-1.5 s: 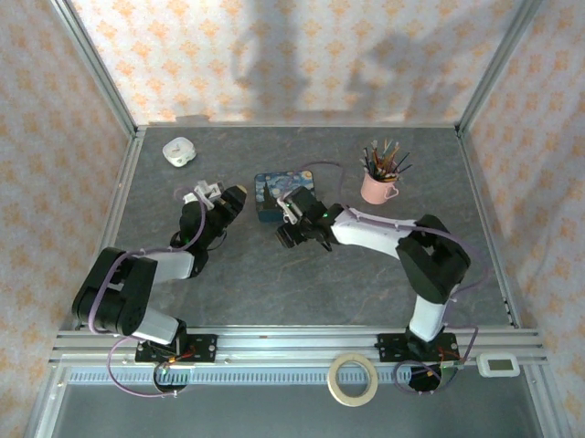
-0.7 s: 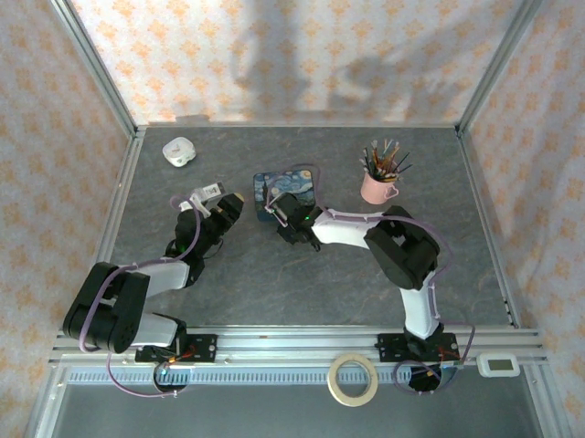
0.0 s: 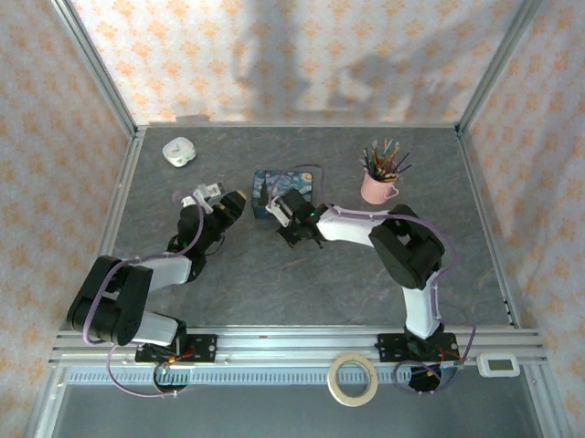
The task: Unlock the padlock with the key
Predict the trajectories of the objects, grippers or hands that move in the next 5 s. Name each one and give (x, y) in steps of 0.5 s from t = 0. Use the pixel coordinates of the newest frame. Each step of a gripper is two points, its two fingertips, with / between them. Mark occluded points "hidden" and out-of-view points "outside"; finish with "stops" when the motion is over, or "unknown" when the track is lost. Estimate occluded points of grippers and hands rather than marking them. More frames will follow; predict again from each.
blue Starry Night tin box: (282, 194) (282, 194) (282, 193) (284, 193) (286, 194) (286, 193) (283, 191) (281, 188) (280, 188) (276, 187) (271, 187)
robot's left gripper: (233, 204)/(242, 194) (243, 192)/(253, 185) (250, 195)/(257, 190) (251, 192)/(257, 187) (256, 195)/(262, 190) (256, 191)/(261, 186) (244, 189)/(251, 181) (265, 216)/(267, 210) (268, 207)/(269, 202) (272, 204)/(273, 204) (273, 205)/(273, 205)
robot's right gripper: (288, 229)/(288, 229) (289, 229)/(289, 228) (281, 227)/(281, 226) (280, 224)/(281, 224) (287, 227)/(287, 227) (288, 222)/(288, 221) (281, 216)/(281, 215) (277, 215)/(277, 215) (276, 216)/(277, 215) (275, 217)/(278, 214) (283, 193)/(299, 186)

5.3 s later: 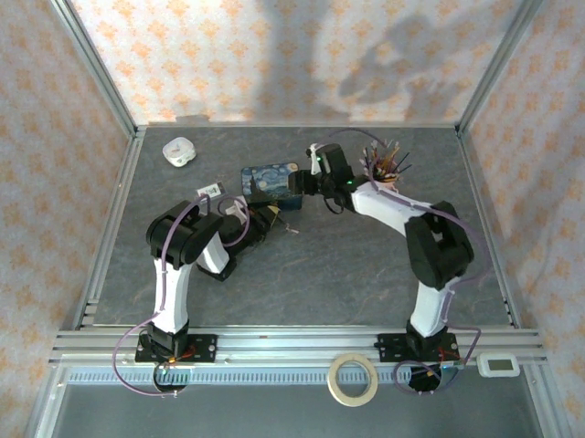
small black padlock: (274, 212) (273, 214) (268, 214) (266, 213) (265, 213) (264, 212) (262, 212) (260, 214) (257, 217) stops
silver keys on a ring: (289, 227) (289, 229) (284, 229) (284, 228) (283, 228) (282, 227) (281, 225) (277, 226) (275, 228) stops
robot's left gripper: (277, 209)/(277, 209) (274, 211)/(274, 211) (268, 212)/(268, 212) (264, 212)/(264, 212) (265, 212)/(265, 212) (264, 212)/(264, 212) (261, 211)/(261, 211) (258, 212)/(258, 212) (256, 216)/(256, 216) (256, 217)/(256, 217) (249, 216)/(249, 216)
robot's right gripper: (292, 181)/(309, 179) (286, 185)/(302, 187) (298, 191)/(312, 194) (303, 187)/(319, 193) (279, 180)/(302, 189) (284, 187)/(299, 194) (295, 189)/(308, 197) (301, 184)/(314, 193) (307, 183)/(331, 195) (288, 191)/(310, 199) (300, 194)/(310, 201)

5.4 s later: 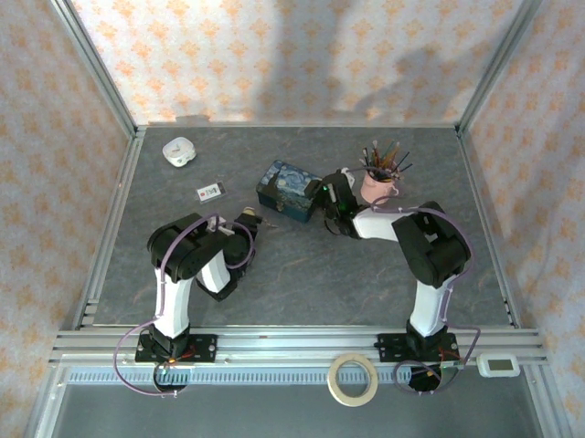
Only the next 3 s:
small black padlock: (253, 215) (262, 225) (270, 244) (276, 255) stops
silver keys on a ring: (268, 224) (272, 240) (277, 259) (284, 266) stops
robot's left gripper: (248, 212)/(248, 212) (260, 210)/(260, 210) (270, 238)/(270, 238) (274, 249)/(280, 246) (233, 210)/(260, 201) (161, 207)/(191, 193) (156, 209)/(187, 197)
robot's right gripper: (312, 188)/(324, 196) (312, 181)/(340, 187) (346, 201)/(378, 205) (378, 198)/(410, 207) (407, 197)/(438, 209) (400, 195)/(429, 203) (399, 202)/(428, 210)

